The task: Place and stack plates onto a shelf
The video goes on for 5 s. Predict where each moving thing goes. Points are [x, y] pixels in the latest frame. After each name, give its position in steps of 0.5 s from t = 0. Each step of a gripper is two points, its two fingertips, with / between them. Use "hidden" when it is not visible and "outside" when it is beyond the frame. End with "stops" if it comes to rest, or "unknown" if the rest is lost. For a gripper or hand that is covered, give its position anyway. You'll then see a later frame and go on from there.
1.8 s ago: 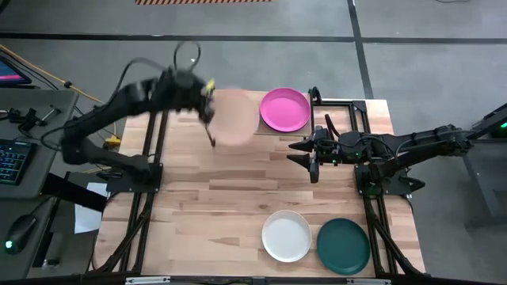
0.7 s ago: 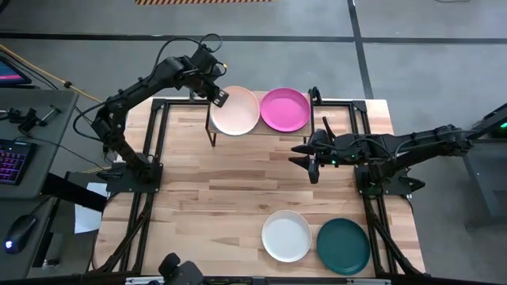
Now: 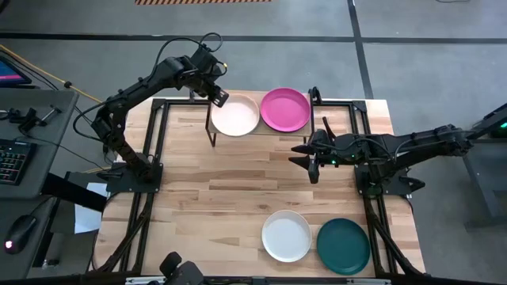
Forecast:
robot's left gripper: [217, 95]/[219, 96] [230, 90]/[235, 94] [229, 123]/[229, 131] [221, 132]/[220, 141] stops
robot's right gripper: [289, 158]/[292, 150] [289, 149]/[292, 142] [287, 143]/[290, 135] [287, 143]/[290, 135] [287, 144]/[290, 136] [287, 146]/[289, 138] [287, 147]/[289, 139] [286, 151]/[288, 143] [280, 192]/[281, 186] [290, 222]/[294, 217] [296, 213]/[301, 206]

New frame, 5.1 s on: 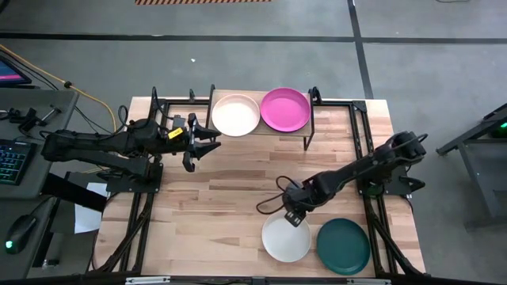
white plate: [287, 236] [286, 236] [285, 236] [285, 230] [275, 206] [261, 131] [238, 112] [237, 109] [236, 113] stops
robot's right gripper: [296, 214]/[301, 208] [295, 220]/[300, 214] [297, 217]/[298, 216] [297, 207]/[297, 207] [291, 197]/[291, 197] [285, 125]/[285, 125] [264, 107]/[264, 107] [259, 107]/[259, 107] [257, 108]/[259, 109] [261, 107]/[267, 105] [287, 150]/[291, 145]

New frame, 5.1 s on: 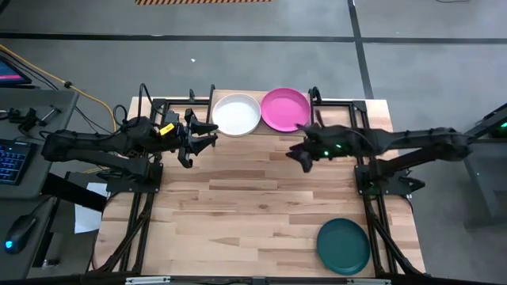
dark teal plate: [343, 246] [343, 246] [343, 246] [343, 246] [343, 246] [336, 247] [328, 248] [321, 249] [307, 185] [293, 122] [285, 103]
robot's right gripper: [286, 153]/[290, 149] [287, 145]/[289, 137] [287, 147]/[288, 139] [300, 181]/[300, 176] [341, 218]/[346, 212] [342, 221]/[346, 213] [343, 226]/[346, 220] [332, 225]/[332, 225] [304, 201]/[304, 201] [302, 116]/[302, 116] [308, 104]/[308, 104]

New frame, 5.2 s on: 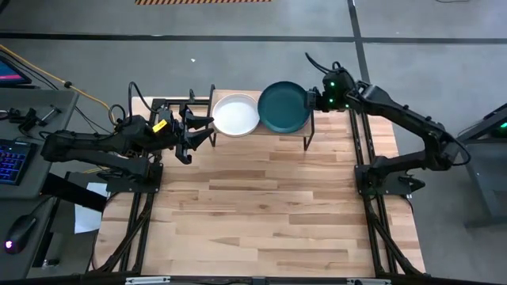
robot's left gripper: [214, 119]/[214, 129] [213, 119]/[214, 128] [214, 120]/[214, 129] [213, 118]/[214, 127] [213, 121]/[214, 129] [200, 143]/[200, 143] [196, 151]/[196, 151] stops
robot's right gripper: [309, 104]/[309, 104] [305, 104]/[310, 104] [318, 103]/[325, 101] [307, 117]/[310, 112] [303, 126]/[303, 126] [302, 130]/[302, 130] [303, 131]/[303, 131] [317, 143]/[317, 143] [314, 165]/[314, 165] [324, 167]/[324, 167] [322, 174]/[322, 174]

